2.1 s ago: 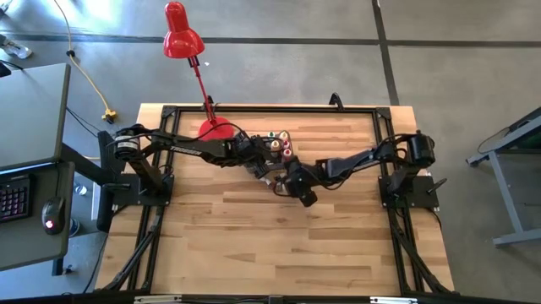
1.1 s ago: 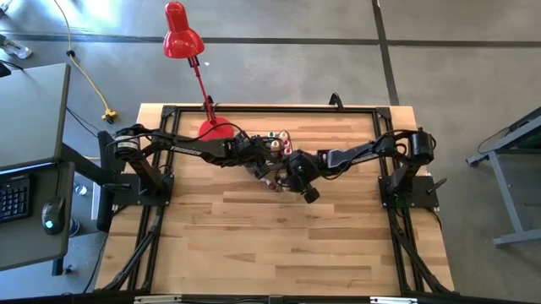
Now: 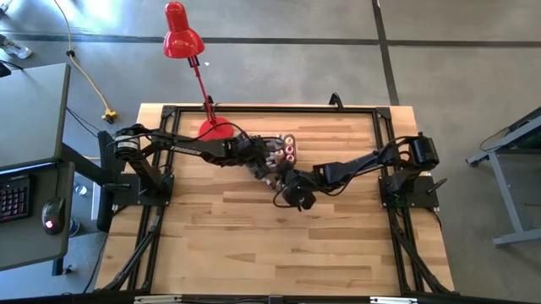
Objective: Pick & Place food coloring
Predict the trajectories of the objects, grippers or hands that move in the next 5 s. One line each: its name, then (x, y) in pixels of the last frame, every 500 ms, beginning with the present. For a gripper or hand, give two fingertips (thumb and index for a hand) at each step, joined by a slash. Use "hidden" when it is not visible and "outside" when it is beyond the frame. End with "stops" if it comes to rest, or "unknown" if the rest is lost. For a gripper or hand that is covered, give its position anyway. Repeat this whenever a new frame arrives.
gray plastic basket: (278, 158) (277, 160) (270, 171) (261, 174) stops
small food coloring bottle: hidden hidden hidden hidden hidden (285, 197) (283, 199) hidden hidden (256, 187) (255, 189)
small food coloring bottle: (270, 183) (271, 187) (274, 208) (282, 219) stops
robot's left gripper: (262, 149)/(266, 157) (269, 161)/(273, 169) (271, 168)/(273, 177) (279, 192)/(278, 203) (277, 205)/(278, 215) (275, 211)/(275, 221) (274, 210)/(274, 221) (274, 211)/(274, 222) (268, 226)/(269, 235) (242, 210)/(245, 221) (241, 202)/(245, 213)
robot's right gripper: (284, 190)/(280, 183) (290, 186)/(286, 180) (288, 193)/(284, 186) (286, 191)/(283, 184) (291, 194)/(294, 186) (295, 193)/(299, 186) (300, 194)/(302, 190) (287, 188)/(287, 185) (264, 172)/(265, 169) (260, 178)/(260, 174) (254, 181)/(254, 175)

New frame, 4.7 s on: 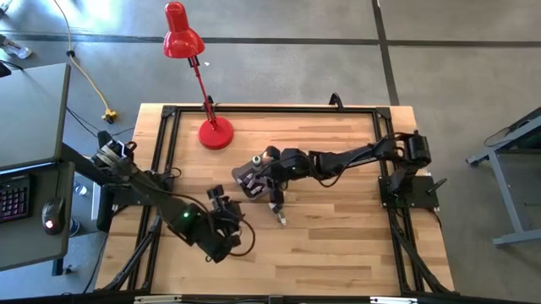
small food coloring bottle: (281, 218) (281, 218) (281, 218) hidden hidden hidden (299, 226) (301, 227) (300, 226) hidden hidden
robot's right gripper: (253, 181)/(253, 177) (255, 180)/(254, 170) (277, 203)/(275, 193) (280, 213)/(282, 204) (287, 215)/(289, 206) (295, 215)/(297, 205) (305, 242)/(299, 234) (301, 233)/(294, 226) (303, 227)/(296, 220) (298, 228)/(295, 224) (274, 206)/(272, 203)

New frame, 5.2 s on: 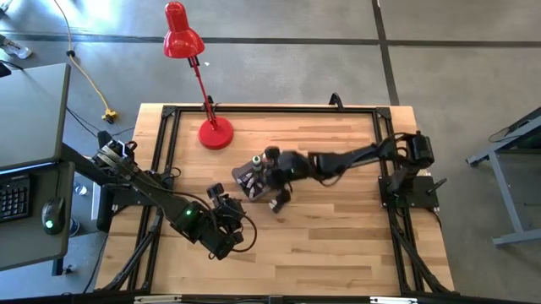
small food coloring bottle: hidden hidden hidden hidden hidden (281, 198) (281, 199) (280, 198) (272, 190) (264, 182) (260, 180)
robot's right gripper: (258, 183)/(257, 179) (259, 178)/(257, 171) (270, 190)/(268, 180) (278, 201)/(279, 192) (278, 202)/(279, 193) (281, 200)/(279, 191) (286, 204)/(284, 196) (284, 201)/(284, 195) (283, 194)/(283, 192) (267, 182)/(267, 179) (263, 178)/(263, 173)

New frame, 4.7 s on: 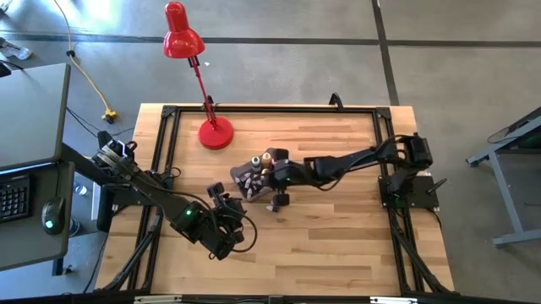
small food coloring bottle: hidden hidden hidden (277, 205) (277, 205) (277, 205) (277, 205) hidden (245, 180) stops
robot's right gripper: (264, 181)/(264, 177) (263, 183)/(262, 175) (275, 208)/(275, 199) (281, 208)/(281, 200) (279, 207)/(280, 199) (281, 210)/(281, 202) (274, 204)/(274, 200) (260, 179)/(259, 174) (263, 184)/(262, 175) (274, 210)/(276, 201) (272, 212)/(275, 203)

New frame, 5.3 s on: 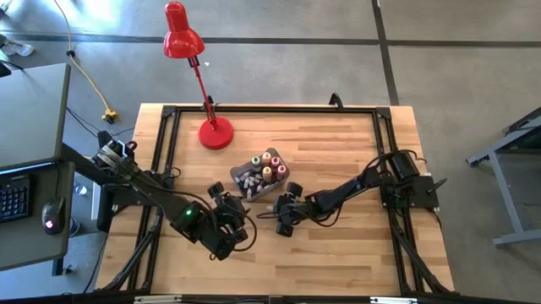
small food coloring bottle: (274, 209) hidden (264, 172) (261, 175) stops
robot's left gripper: (245, 197)/(250, 208) (245, 198)/(250, 208) (245, 196)/(250, 207) (245, 189)/(250, 199) (209, 159)/(217, 168) (201, 165)/(205, 173) (211, 177)/(211, 188) stops
robot's right gripper: (274, 212)/(276, 205) (275, 219)/(275, 215) (267, 171)/(267, 167) (264, 172)/(265, 162) (301, 152)/(302, 142) (337, 176)/(336, 167) (346, 179)/(346, 169) (343, 175)/(343, 166) stops

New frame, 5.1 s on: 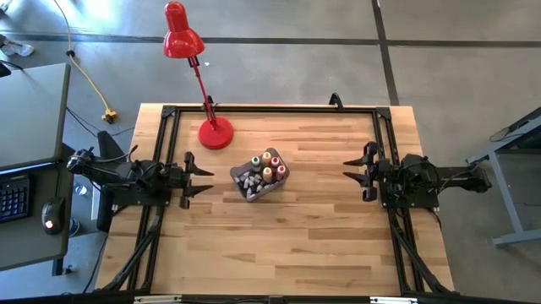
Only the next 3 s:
gloved human hand: outside outside outside outside outside (19, 233)/(30, 216) (30, 225)/(39, 211)

